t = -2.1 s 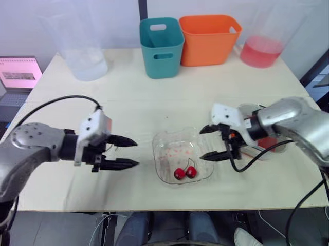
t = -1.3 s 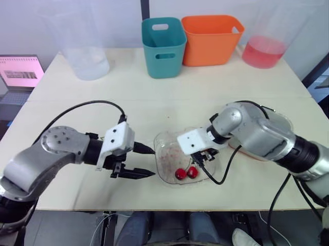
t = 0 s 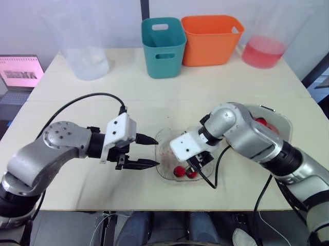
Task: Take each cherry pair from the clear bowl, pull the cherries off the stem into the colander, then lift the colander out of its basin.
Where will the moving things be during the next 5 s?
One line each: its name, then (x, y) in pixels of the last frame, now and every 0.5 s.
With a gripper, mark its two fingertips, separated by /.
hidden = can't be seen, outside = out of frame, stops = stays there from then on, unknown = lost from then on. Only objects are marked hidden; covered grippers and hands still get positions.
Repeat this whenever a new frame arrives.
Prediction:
red cherry: (179, 172) (179, 172) (177, 171) (165, 152) (165, 155) (166, 155) (165, 155) (164, 147) (163, 128) (163, 110) (161, 108)
red cherry: (191, 173) (191, 173) hidden hidden (175, 150) (176, 150) (175, 150) (175, 142) (176, 121) (176, 101) (173, 99)
green cherry stem: (189, 164) hidden hidden hidden (171, 144) (171, 144) (171, 144) (171, 135) (171, 114) (171, 93) (169, 91)
left gripper: (159, 143)/(160, 163) (148, 152)/(148, 172) (149, 154)/(149, 174) (149, 153)/(149, 173) (145, 150)/(145, 170) (141, 147)/(141, 166) (141, 146)/(142, 164) (145, 135)/(146, 152) (154, 109)/(157, 122) (163, 84)/(168, 93) (165, 79)/(170, 85)
right gripper: (182, 160)/(191, 171) (183, 165)/(191, 175) (179, 162)/(189, 174) (168, 144)/(178, 157) (176, 135)/(181, 153) (174, 145)/(176, 161) (173, 145)/(174, 158) (173, 136)/(173, 148) (175, 116)/(173, 127) (177, 96)/(174, 107) (180, 90)/(175, 105)

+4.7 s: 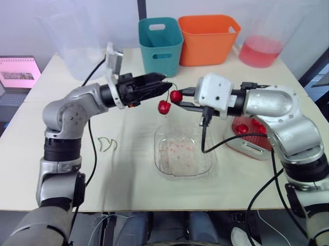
red cherry: (164, 107) (159, 108) (153, 110) (159, 114) (159, 115) (157, 109) (154, 103) (153, 110) (155, 112) (157, 107) (159, 103)
red cherry: (176, 97) (171, 100) (166, 103) (174, 108) (174, 109) (177, 118) (195, 127) (252, 117) (253, 138) hidden hidden
green cherry stem: (171, 89) (168, 91) (164, 94) (172, 98) (173, 98) (173, 95) (172, 93) (169, 101) (171, 102) (173, 97) (175, 93)
left gripper: (166, 76)/(172, 85) (165, 81)/(169, 86) (164, 85)/(166, 88) (173, 90)/(174, 92) (174, 90)/(176, 93) (176, 85)/(177, 88) (176, 80)/(178, 83) (173, 90)/(175, 93) (175, 92)/(177, 95) (178, 85)/(179, 88) (179, 80)/(181, 83)
right gripper: (177, 92)/(174, 103) (181, 89)/(177, 107) (186, 86)/(179, 112) (169, 100)/(163, 116) (168, 106)/(163, 112) (170, 115)/(167, 122) (187, 124)/(184, 131) (249, 110)/(242, 117) (254, 116)/(240, 129) (203, 106)/(190, 118) (161, 99)/(149, 108)

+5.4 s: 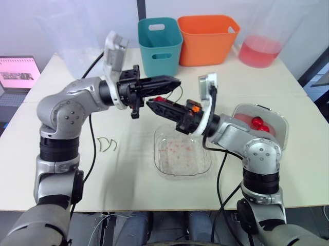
red cherry: (159, 103) (159, 126) (230, 120) (252, 122) (243, 127) hidden hidden (249, 130) (243, 128) (245, 129) (246, 130)
green cherry stem: (175, 93) (174, 91) (167, 97) (155, 99) (135, 106) (109, 138) (118, 141) (118, 141) (113, 143) hidden hidden
left gripper: (179, 80)/(181, 83) (180, 77)/(181, 80) (172, 86)/(174, 89) (159, 89)/(161, 91) (138, 96)/(139, 98) (106, 127)/(108, 129) (102, 109)/(109, 114) (100, 84)/(113, 93) (114, 96)/(126, 112) (163, 126)/(162, 159) (167, 127)/(167, 161)
right gripper: (154, 99)/(147, 103) (152, 123)/(148, 128) (224, 118)/(219, 122) (250, 107)/(240, 114) (228, 102)/(215, 115) (158, 128)/(152, 151) (210, 104)/(199, 120) (280, 75)/(261, 81) outside (254, 139)/(249, 152) (252, 142)/(247, 153)

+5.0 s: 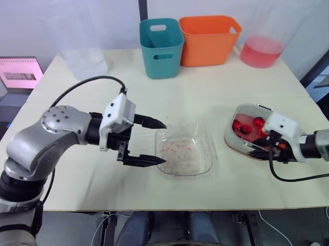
red cherry: (246, 130) (249, 132) (253, 126) (258, 120) (261, 118) (260, 119) (260, 119) (257, 112) (243, 79) (195, 102) (192, 113)
red cherry: hidden (247, 138) (252, 133) (257, 128) (260, 126) (259, 126) (259, 126) (256, 119) (243, 85) (198, 108) (195, 118)
grey-green colander: (259, 130) (259, 130) (263, 123) (267, 117) (270, 114) (269, 115) (269, 115) (266, 108) (254, 73) (202, 95) (198, 107)
red cherry: (259, 122) (259, 122) (262, 117) (267, 110) (270, 108) (269, 108) (269, 108) (266, 101) (252, 69) (201, 91) (196, 102)
red cherry: (264, 131) (264, 131) (266, 126) (272, 119) (275, 117) (274, 118) (274, 118) (270, 111) (256, 79) (205, 98) (201, 108)
red cherry: (236, 125) (240, 126) (244, 119) (249, 112) (251, 110) (250, 111) (250, 111) (248, 103) (236, 70) (188, 97) (184, 109)
left gripper: (167, 127)/(167, 161) (166, 125)/(167, 157) (163, 117)/(165, 146) (161, 113)/(164, 141) (158, 110)/(162, 137) (159, 111)/(162, 138) (159, 111)/(162, 137) (155, 106)/(160, 132) (138, 97)/(147, 120) (133, 100)/(142, 122) (127, 101)/(138, 122)
right gripper: (252, 142)/(247, 153) (253, 142)/(249, 149) (261, 137)/(257, 144) (267, 131)/(262, 140) (270, 129)/(265, 138) (270, 130)/(265, 138) (269, 130)/(265, 138) (266, 123)/(261, 132) (252, 91)/(247, 100) (202, 107)/(200, 115) (203, 106)/(202, 118)

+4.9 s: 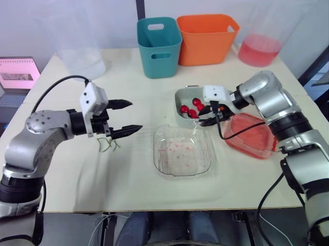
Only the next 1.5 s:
left gripper: (133, 104)/(143, 126) (105, 90)/(120, 107) (99, 112)/(116, 126) (94, 134)/(112, 145)
right gripper: (198, 114)/(198, 123) (226, 77)/(216, 96) (259, 104)/(248, 117) (291, 132)/(279, 138)

